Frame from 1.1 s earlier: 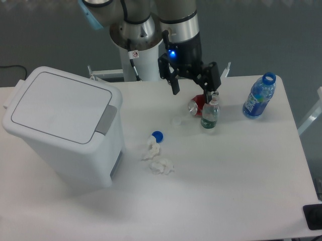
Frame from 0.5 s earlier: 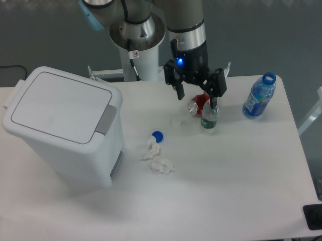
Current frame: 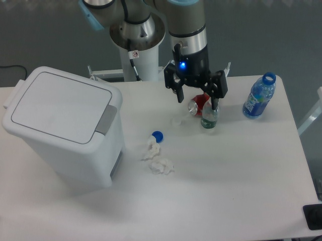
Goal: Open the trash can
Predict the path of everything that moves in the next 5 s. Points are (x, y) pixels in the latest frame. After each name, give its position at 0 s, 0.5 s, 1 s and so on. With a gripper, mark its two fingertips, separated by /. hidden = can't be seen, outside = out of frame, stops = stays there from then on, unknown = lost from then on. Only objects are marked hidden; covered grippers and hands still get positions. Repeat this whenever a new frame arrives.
gripper: (215, 107)/(184, 101) (215, 108)/(180, 106) (227, 111)/(189, 113) (226, 110)/(187, 115) (193, 130)/(154, 131) (179, 133)/(139, 136) (153, 136)/(116, 137) (160, 127)/(124, 128) (151, 127)/(115, 128) (149, 127)/(113, 127) (148, 126)/(112, 126)

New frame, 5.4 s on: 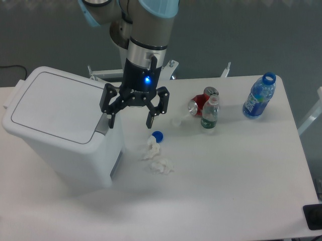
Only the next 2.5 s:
white trash can lid: (62, 107) (54, 96) (46, 84) (38, 78) (29, 76) (22, 74)
gripper: (148, 126)/(113, 126) (148, 127)/(113, 127) (148, 127)/(113, 127) (149, 127)/(114, 127) (158, 118)/(122, 118) (192, 115)/(152, 112)

